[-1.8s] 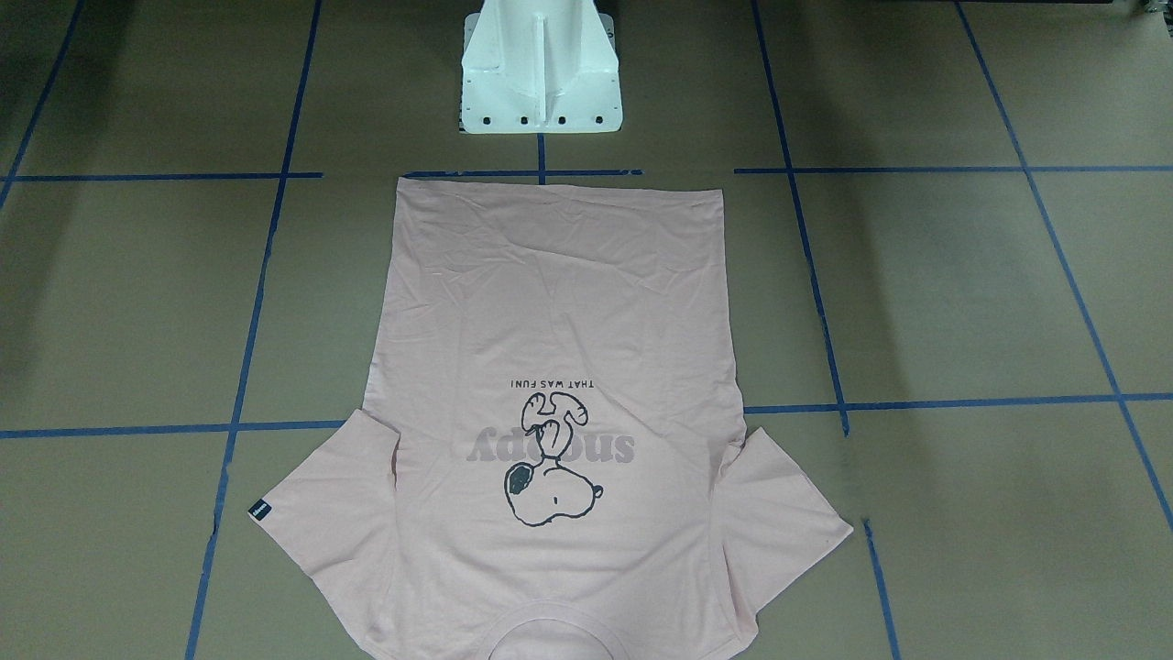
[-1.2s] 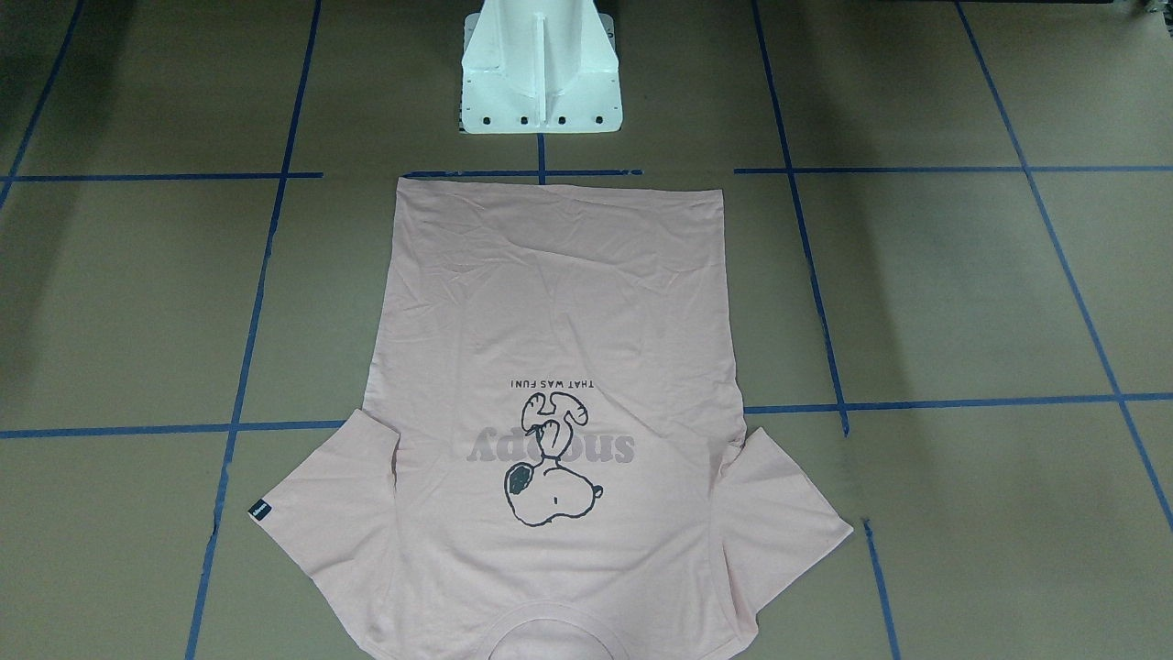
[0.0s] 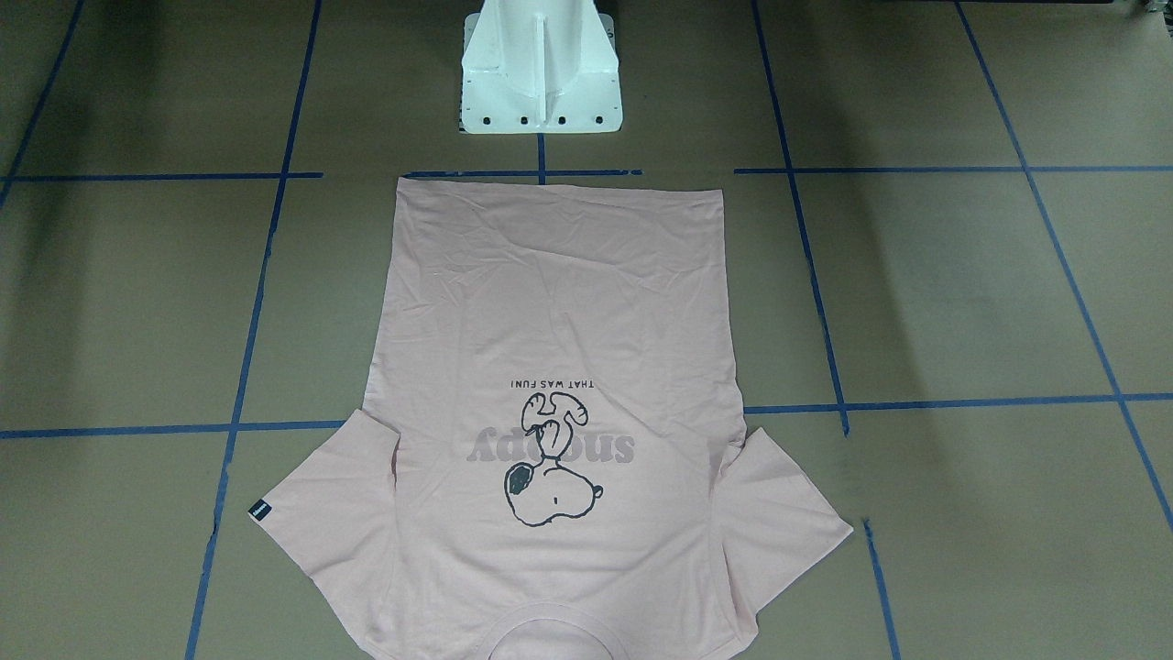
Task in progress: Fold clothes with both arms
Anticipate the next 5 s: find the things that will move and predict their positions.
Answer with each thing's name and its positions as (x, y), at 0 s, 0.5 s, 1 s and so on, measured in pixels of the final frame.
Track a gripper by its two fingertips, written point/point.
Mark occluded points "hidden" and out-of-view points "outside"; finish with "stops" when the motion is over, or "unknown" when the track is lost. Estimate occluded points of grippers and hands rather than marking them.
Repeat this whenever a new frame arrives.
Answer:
robot's left gripper: outside outside outside outside outside/(1170, 401) outside/(1162, 401) stops
robot's right gripper: outside outside outside (136, 482)/(42, 491) (242, 512)/(175, 517) (272, 509)/(219, 511) (271, 517)/(225, 518) (271, 519)/(231, 518) (280, 514)/(240, 514) (282, 513)/(243, 513) (271, 515)/(264, 515)

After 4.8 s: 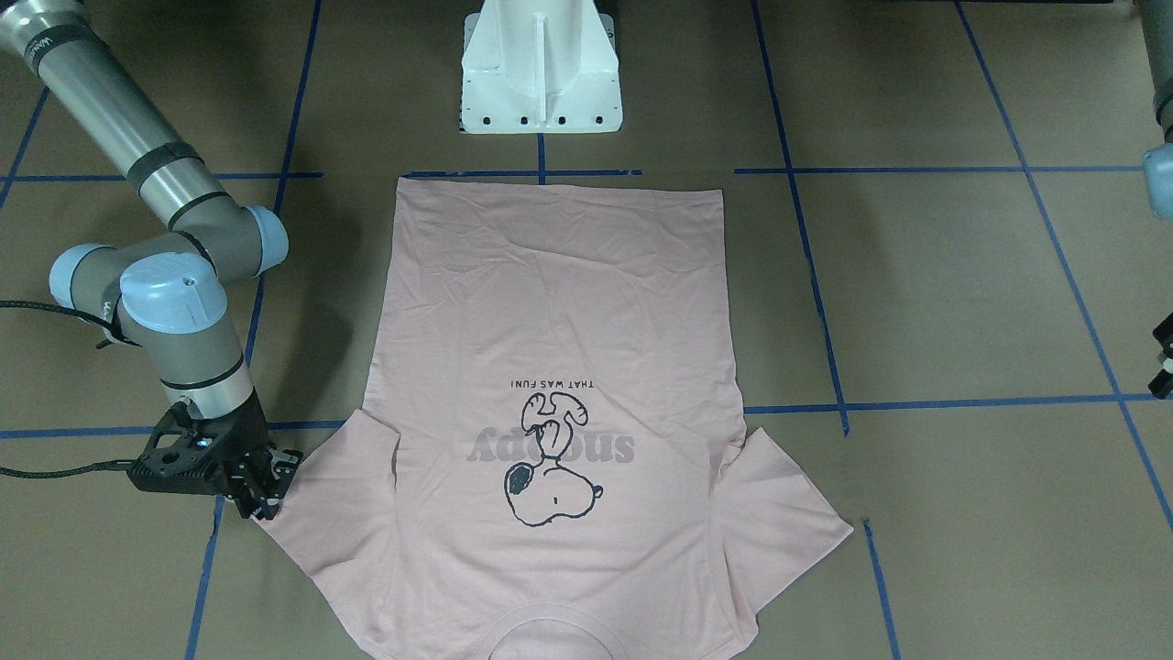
robot's left gripper: outside/(1161, 398) outside/(1161, 397) outside/(1161, 397) outside/(1161, 397) outside/(1161, 397) outside/(1160, 396) outside/(1159, 394) outside/(1136, 404) (1067, 479)/(987, 456) (936, 517)/(883, 512) (899, 540)/(853, 539)
robot's right gripper: (278, 515)/(250, 514) (282, 517)/(280, 516) (366, 511)/(364, 511) (424, 498)/(422, 497) (430, 501)/(428, 501) (426, 512)/(424, 512) (442, 517)/(415, 512) (442, 525)/(364, 522) (266, 507)/(171, 524) (197, 495)/(100, 516) (193, 498)/(95, 518)

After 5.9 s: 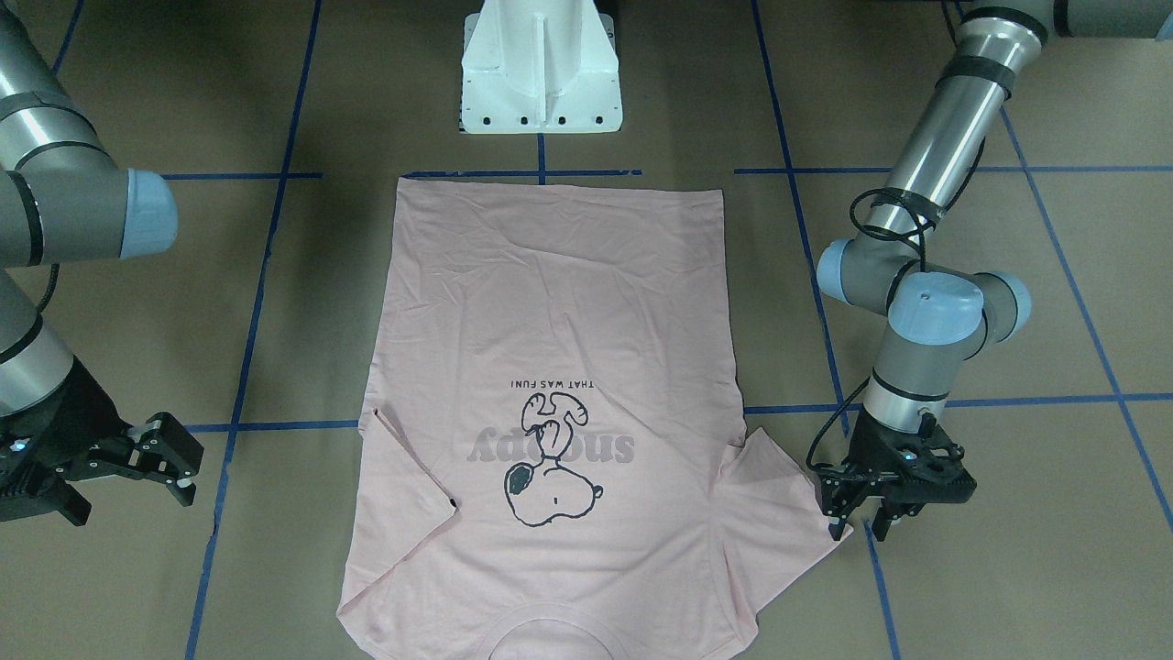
robot's left gripper: (875, 540)/(834, 539) (861, 538)/(829, 536) (854, 536)/(826, 534) (830, 531)/(830, 531) (805, 516)/(805, 516) (734, 509)/(734, 509) (699, 513)/(684, 514) (728, 448)/(652, 436) (764, 336)/(688, 313) (764, 251)/(699, 233) (742, 217)/(692, 209)
robot's right gripper: (190, 499)/(92, 518) (189, 500)/(91, 518) (186, 501)/(88, 519) (184, 501)/(87, 519) (185, 499)/(88, 518) (184, 498)/(86, 517) (184, 498)/(87, 516) (242, 454)/(151, 471) (409, 279)/(335, 285) (455, 162)/(395, 162) (455, 152)/(399, 151)

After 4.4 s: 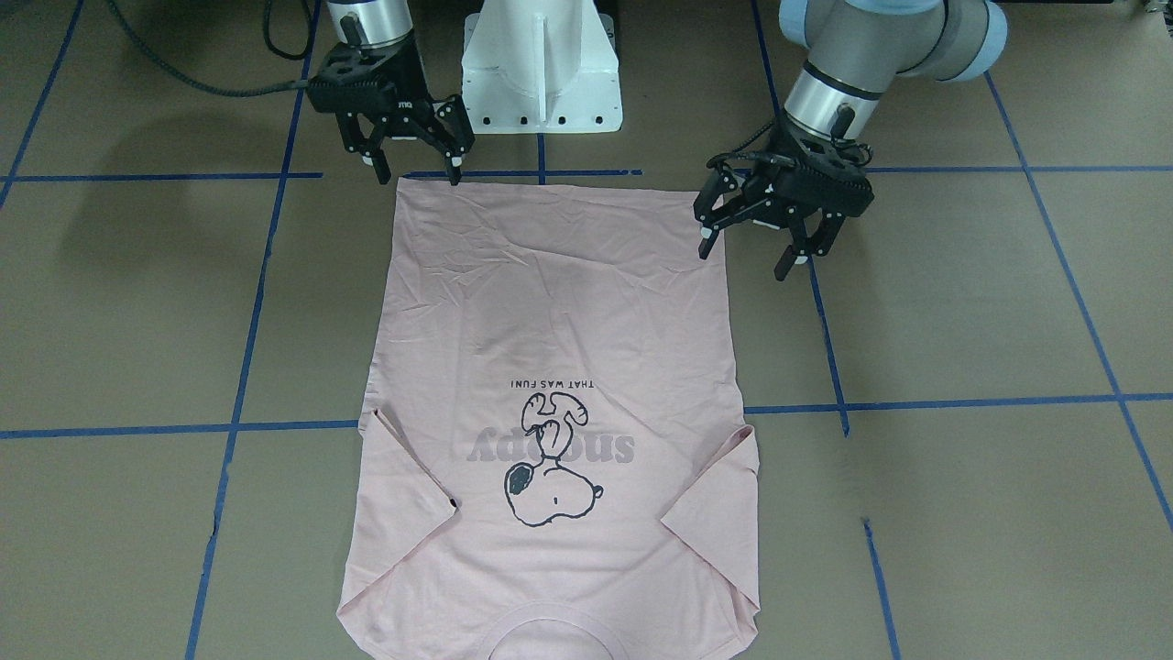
robot's left gripper: (770, 265)/(702, 245) (748, 223)/(692, 213) (736, 207)/(698, 202) (731, 207)/(703, 204) (724, 205)/(703, 202) (712, 201)/(707, 200) (703, 195)/(702, 195) stops
robot's right gripper: (455, 174)/(394, 174) (455, 152)/(399, 151) (456, 152)/(399, 151) (457, 153)/(399, 152) (456, 153)/(399, 152) (455, 155)/(398, 154) (439, 176)/(387, 172) (420, 182)/(386, 177) (416, 184)/(394, 181) (412, 191)/(390, 187) (409, 193)/(392, 190)

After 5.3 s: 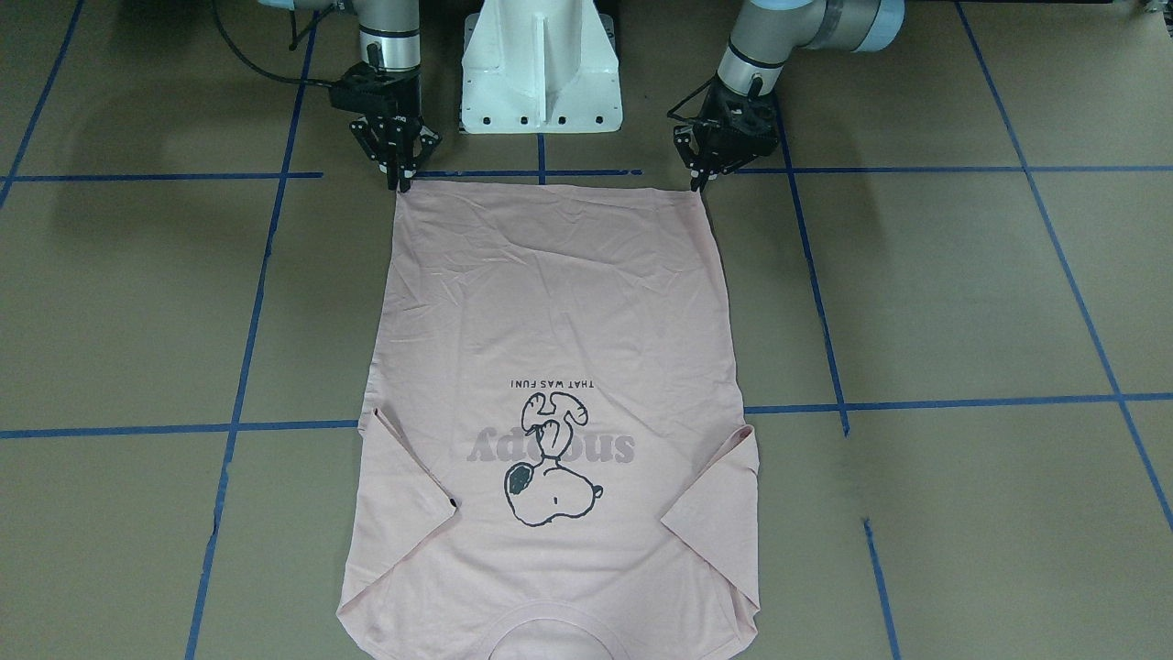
pink Snoopy T-shirt: (555, 436) (555, 436) (553, 424) (548, 389) (546, 358) (546, 359) (552, 421) (561, 451) stops
robot's left gripper: (695, 192)/(694, 192) (694, 192)/(693, 191) (687, 177)/(686, 177) (683, 96)/(682, 96) (705, 73)/(704, 72) (756, 222)/(754, 222) (793, 412)/(791, 412) (810, 512)/(809, 512) (819, 514)/(779, 510) (840, 415)/(767, 400) (755, 350)/(712, 344)
robot's right gripper: (406, 192)/(395, 190) (406, 189)/(404, 188) (406, 182)/(405, 182) (379, 120)/(378, 120) (353, 55)/(351, 55) (345, 202)/(343, 202) (350, 421)/(348, 421) (350, 522)/(348, 522) (373, 526)/(356, 523) (389, 485)/(312, 490) (382, 468)/(300, 477)

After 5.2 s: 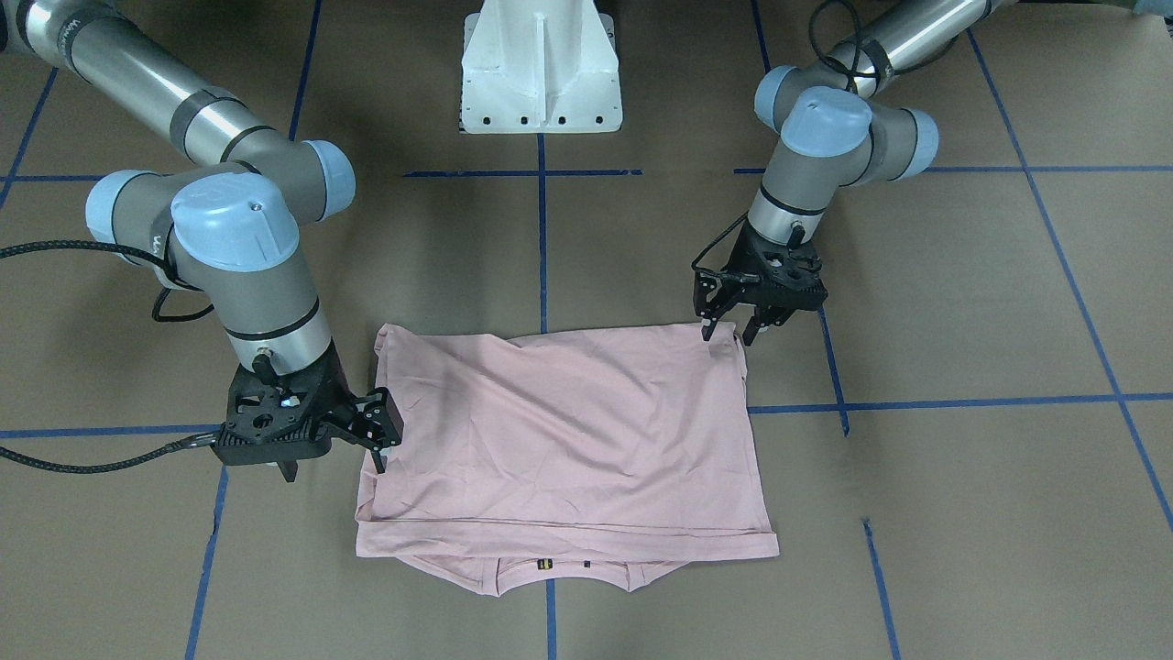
pink Snoopy T-shirt: (565, 457) (565, 457) (569, 458) (618, 478) (667, 498) (688, 508) (692, 510) stops
robot's left gripper: (738, 341)/(701, 336) (732, 336)/(698, 332) (719, 335)/(718, 335) (823, 392)/(821, 392) (898, 539)/(897, 539) (938, 620)/(919, 617) (1011, 598)/(927, 577) (1007, 588)/(918, 565) (992, 577)/(906, 557) (984, 573)/(899, 553) (983, 572)/(899, 552)
robot's right gripper: (382, 468)/(299, 476) (378, 468)/(296, 476) (375, 468)/(293, 476) (374, 468)/(292, 476) (372, 469)/(290, 476) (379, 467)/(297, 475) (474, 463)/(399, 466) (573, 453)/(528, 451) (573, 446)/(535, 445) (564, 448)/(528, 446) (561, 445)/(529, 444)

